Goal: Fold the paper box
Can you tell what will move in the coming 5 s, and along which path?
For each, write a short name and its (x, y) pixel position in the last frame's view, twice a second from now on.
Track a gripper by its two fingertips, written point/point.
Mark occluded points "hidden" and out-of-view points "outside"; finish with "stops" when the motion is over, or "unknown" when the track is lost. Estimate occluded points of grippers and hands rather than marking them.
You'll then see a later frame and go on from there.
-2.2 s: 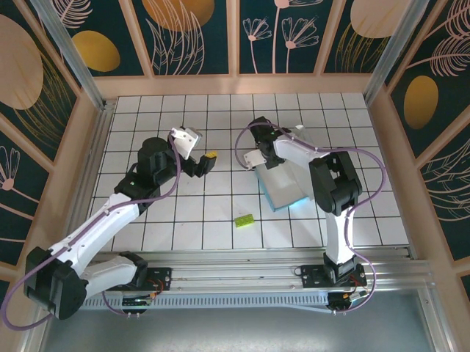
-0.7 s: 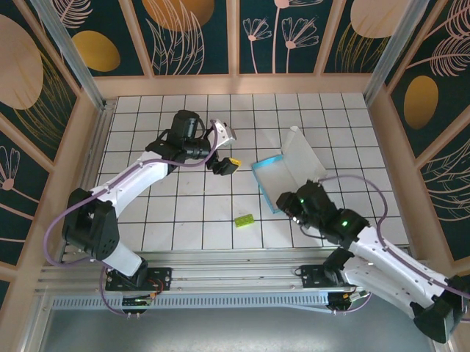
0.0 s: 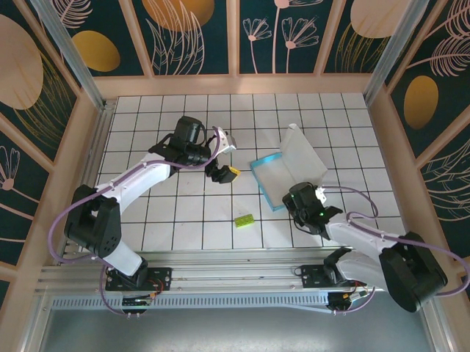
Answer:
blue and white paper box: (287, 169) (278, 150) (243, 138) (238, 137) stops
green toy brick: (245, 221) (245, 221) (245, 221) (245, 221) (245, 221) (245, 221) (245, 221) (245, 221) (245, 221) (244, 214) (240, 178)
robot's left gripper: (234, 151)/(239, 172) (221, 140)/(237, 154) (203, 151)/(217, 151) (203, 144)/(212, 143) (206, 152)/(211, 151) (204, 147)/(214, 146) (188, 132)/(206, 142) (191, 185)/(195, 214) (191, 196)/(190, 225) (194, 185)/(200, 214) (186, 142)/(208, 154)
robot's right gripper: (288, 199)/(294, 207) (294, 179)/(294, 179) (269, 152)/(269, 152) (264, 150)/(264, 150) (261, 149)/(263, 150) (260, 143)/(274, 145) (250, 194)/(258, 169) (247, 235)/(241, 213) (244, 232)/(239, 217) (246, 220)/(244, 214) (251, 176)/(251, 170)

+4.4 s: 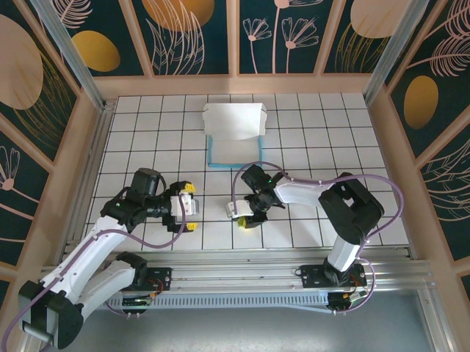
green toy brick: (245, 221) (241, 185) (237, 149) (233, 151) (231, 156) stops
robot's left gripper: (195, 193)/(196, 222) (185, 148)/(206, 164) (187, 145)/(209, 150) (177, 147)/(201, 148) (174, 136)/(200, 137) (181, 106)/(203, 111) (189, 104)/(208, 109) (195, 110)/(208, 113) (197, 110)/(210, 112) (199, 113)/(211, 115) (202, 111)/(210, 113)
robot's right gripper: (245, 224)/(242, 218) (252, 189)/(252, 182) (235, 143)/(235, 137) (231, 159)/(230, 149) (235, 151)/(241, 137) (273, 106)/(287, 103) (263, 112)/(273, 110) (256, 118)/(265, 116) (258, 122)/(265, 121) (259, 119)/(265, 118) (259, 117)/(263, 116)

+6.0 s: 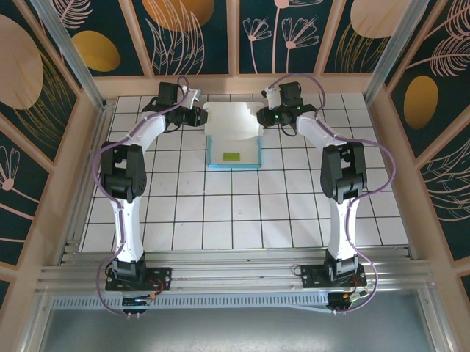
blue and white paper box: (234, 136) (235, 136) (236, 140) (235, 145) (235, 149) (235, 152) (235, 154) stops
robot's left gripper: (205, 117)/(207, 117) (208, 120)/(211, 120) (210, 125)/(212, 125) (210, 131)/(212, 132) (211, 140)/(213, 140) (211, 145)/(214, 145) (212, 146)/(214, 146) (211, 159)/(215, 159) (207, 160)/(212, 160) (189, 127)/(197, 123) (196, 136)/(204, 131)
robot's right gripper: (258, 117)/(261, 116) (259, 119)/(262, 119) (261, 122)/(263, 123) (261, 131)/(264, 132) (261, 138)/(264, 139) (260, 140)/(263, 141) (260, 139)/(262, 141) (257, 154)/(261, 156) (257, 154)/(264, 156) (263, 117)/(273, 121) (260, 134)/(267, 139)

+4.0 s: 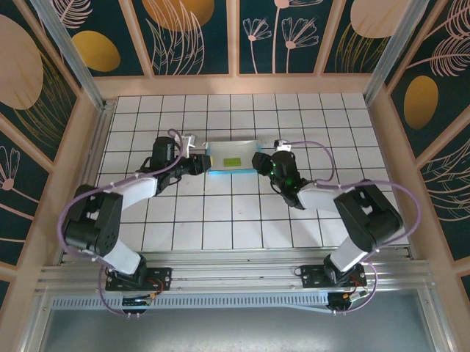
robot's left gripper: (207, 160)/(212, 160) (190, 127)/(197, 124) (196, 136)/(204, 131) (205, 141)/(211, 137) (209, 140)/(212, 137) (202, 143)/(208, 139) (197, 146)/(205, 140) (203, 151)/(207, 148) (202, 153)/(204, 151) (197, 156)/(204, 151) (204, 158)/(207, 156)
robot's right gripper: (257, 154)/(264, 157) (263, 118)/(273, 122) (260, 133)/(267, 139) (256, 134)/(262, 139) (254, 139)/(258, 142) (254, 146)/(257, 149) (256, 140)/(261, 144) (251, 144)/(255, 147) (253, 149)/(257, 152) (253, 149)/(259, 152) (250, 148)/(253, 150)

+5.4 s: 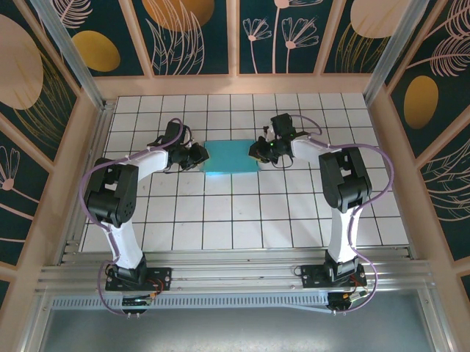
robot's left gripper: (204, 159)/(207, 157) (198, 159)/(205, 155) (196, 155)/(203, 152) (204, 163)/(207, 162) (201, 163)/(207, 161) (203, 163)/(208, 161) (197, 154)/(206, 150) (197, 156)/(207, 152) (203, 151)/(211, 145) (207, 153)/(215, 146) (221, 154)/(224, 150)
robot's right gripper: (249, 155)/(252, 157) (250, 148)/(255, 151) (249, 148)/(258, 152) (250, 154)/(256, 156) (252, 152)/(261, 154) (255, 158)/(258, 159) (253, 157)/(262, 160) (254, 157)/(257, 159) (259, 157)/(261, 158) stops

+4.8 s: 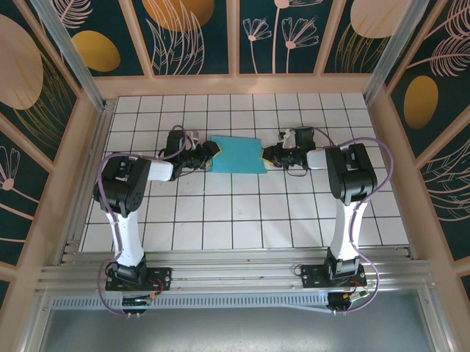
blue and white paper box: (237, 155) (235, 150) (232, 147) (231, 147) (231, 147) (230, 147) (229, 147) (229, 147) (236, 149) (239, 175) (239, 173)
robot's left gripper: (215, 157)/(221, 150) (220, 150)/(223, 146) (215, 148)/(218, 144) (215, 149)/(218, 144) (215, 149)/(218, 144) (215, 149)/(218, 144) (214, 149)/(218, 142) (185, 124)/(195, 116) (146, 118)/(169, 122) (173, 143)/(191, 169) (178, 146)/(195, 172)
robot's right gripper: (261, 157)/(263, 158) (262, 153)/(269, 158) (247, 150)/(260, 139) (229, 175)/(239, 150) (231, 164)/(238, 147) (232, 158)/(237, 148) (233, 155)/(236, 149) (237, 153)/(240, 147) (244, 155)/(244, 147) (242, 176)/(241, 167) (242, 177)/(241, 166)

